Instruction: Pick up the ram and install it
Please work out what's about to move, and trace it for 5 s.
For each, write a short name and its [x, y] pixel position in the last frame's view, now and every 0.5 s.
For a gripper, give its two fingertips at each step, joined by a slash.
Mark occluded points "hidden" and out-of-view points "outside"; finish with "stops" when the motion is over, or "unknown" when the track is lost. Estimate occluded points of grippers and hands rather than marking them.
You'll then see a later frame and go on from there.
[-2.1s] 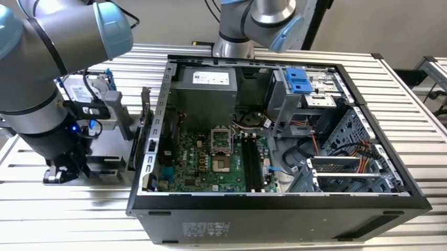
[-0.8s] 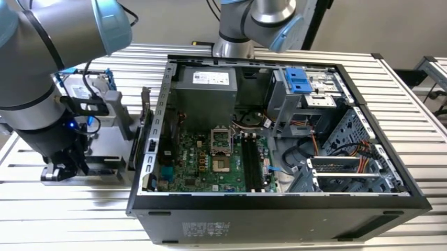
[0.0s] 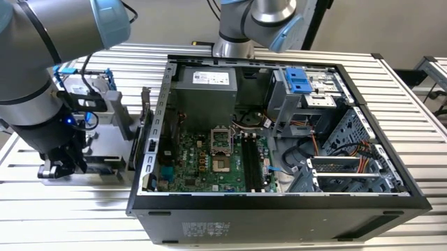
black RAM stick: [78, 168] [76, 166] [75, 164] [73, 162] [72, 161] [70, 159] [69, 157] [68, 156] [66, 153] [65, 152] [64, 150]
gripper: [79, 170]/[79, 170] [78, 168]/[78, 168] [77, 167]/[77, 167] [76, 165]/[76, 165] [75, 163]/[75, 163] [73, 161]/[73, 161] [72, 160]/[72, 160] [71, 158]/[71, 158] [70, 156]/[70, 156] [69, 153]/[69, 153] [67, 151]/[67, 151]

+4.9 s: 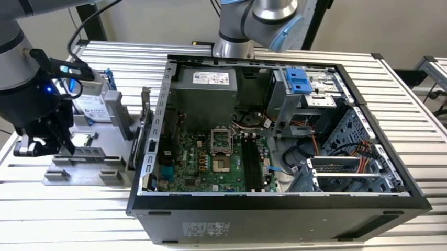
black RAM stick: [64, 151] [63, 149] [61, 147] [60, 144] [59, 142] [57, 140] [56, 138] [54, 137] [53, 135] [51, 132] [50, 129]
gripper: [68, 151]/[68, 151] [66, 149]/[66, 149] [65, 147]/[65, 147] [64, 146]/[64, 146] [62, 144]/[62, 144] [61, 141]/[61, 141] [59, 140]/[59, 140] [58, 138]/[58, 138] [57, 136]/[57, 136] [54, 133]/[54, 133] [52, 129]/[52, 129]

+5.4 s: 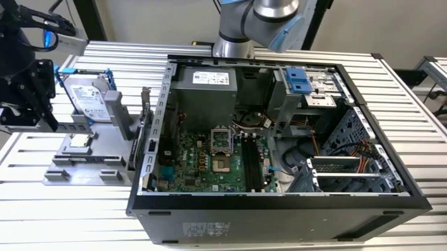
black RAM stick: [48, 126] [46, 123] [45, 120] [43, 117] [41, 115] [41, 114] [41, 114] [48, 114] [55, 114] [61, 114] [69, 114]
gripper: [50, 127]/[50, 127] [48, 124]/[48, 124] [46, 121]/[46, 121] [44, 117]/[44, 117] [41, 114]/[41, 114] [41, 113]/[41, 113] [42, 113]/[42, 113] [48, 113]/[48, 113] [57, 113]/[57, 113] [64, 113]/[64, 113] [73, 114]/[73, 114]

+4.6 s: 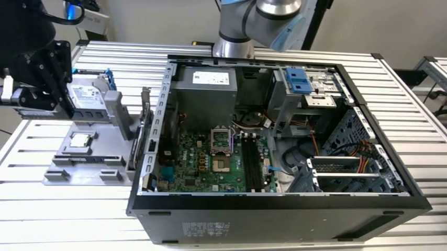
black RAM stick: [63, 114] [70, 114] [79, 114] [89, 114] [99, 115] [107, 115] [115, 115] [124, 115] [132, 115] [142, 115] [152, 115]
gripper: [66, 113]/[66, 113] [75, 114]/[75, 114] [84, 114]/[84, 114] [93, 114]/[93, 114] [103, 114]/[103, 114] [111, 114]/[111, 114] [120, 114]/[120, 114] [129, 115]/[129, 115] [137, 115]/[137, 115] [146, 115]/[146, 115] [155, 115]/[155, 115]

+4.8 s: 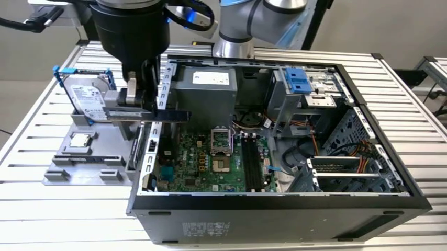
black RAM stick: [148, 115] [157, 115] [166, 116] [175, 116] [183, 116] [193, 116] [204, 116] [214, 116] [224, 116] [232, 116] [241, 116]
gripper: [151, 115]/[151, 115] [160, 115]/[160, 115] [169, 115]/[169, 115] [178, 115]/[178, 115] [186, 116]/[186, 116] [194, 116]/[194, 116] [211, 116]/[211, 116] [219, 116]/[219, 116] [226, 116]/[226, 116] [234, 116]/[234, 116] [242, 117]/[242, 117]

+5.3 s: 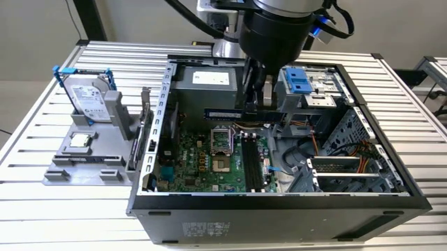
black RAM stick: [246, 116] [254, 116] [263, 116] [269, 116] [276, 116] [283, 116] [288, 116] [290, 116] [288, 113] [287, 109] [284, 104]
gripper: [247, 117]/[247, 117] [255, 117]/[255, 117] [263, 117]/[263, 117] [270, 117]/[270, 117] [278, 117]/[278, 117] [284, 117]/[284, 117] [289, 117]/[289, 117] [289, 117]/[289, 117] [288, 115]/[288, 115] [286, 109]/[286, 109] [285, 104]/[285, 104]

